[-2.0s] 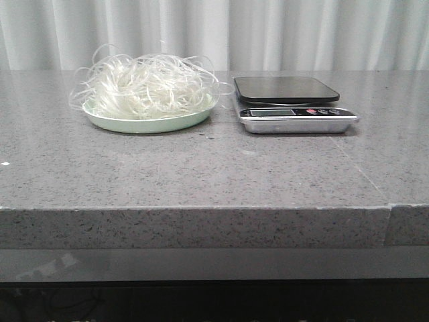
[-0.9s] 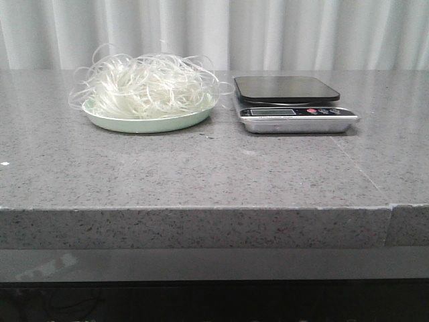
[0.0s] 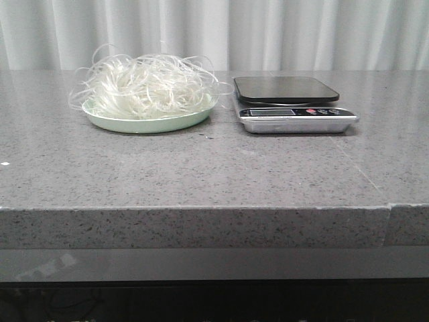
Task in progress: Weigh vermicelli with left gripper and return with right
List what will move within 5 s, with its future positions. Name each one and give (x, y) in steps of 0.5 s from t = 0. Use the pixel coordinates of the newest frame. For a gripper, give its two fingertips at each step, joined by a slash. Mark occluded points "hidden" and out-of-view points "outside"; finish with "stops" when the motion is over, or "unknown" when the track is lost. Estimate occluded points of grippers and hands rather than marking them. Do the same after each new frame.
white vermicelli bundle: (150, 89) (150, 89) (150, 89) (150, 89) (150, 89) (150, 89) (151, 89) (151, 90) (152, 65) (159, 36) (204, 46)
left gripper: outside outside outside outside outside (39, 14)/(82, 16) (69, 50)/(101, 52) (99, 87)/(119, 88) outside outside outside

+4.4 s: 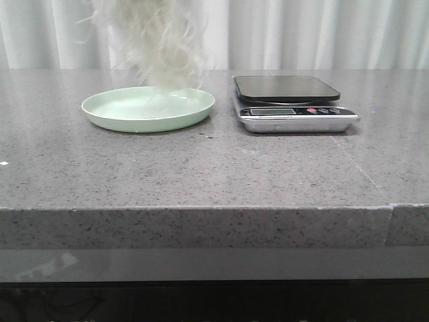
white vermicelli bundle: (153, 35) (198, 45) (243, 55) (288, 66) stops

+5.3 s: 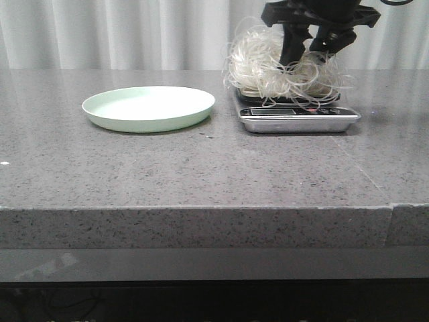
white vermicelli bundle: (283, 68) (258, 41) (233, 14) (201, 28) (165, 72) (158, 85) stops
right gripper: (286, 71)/(312, 66) outside outside outside (148, 56)/(170, 52) (146, 14)/(182, 15) outside outside outside outside outside

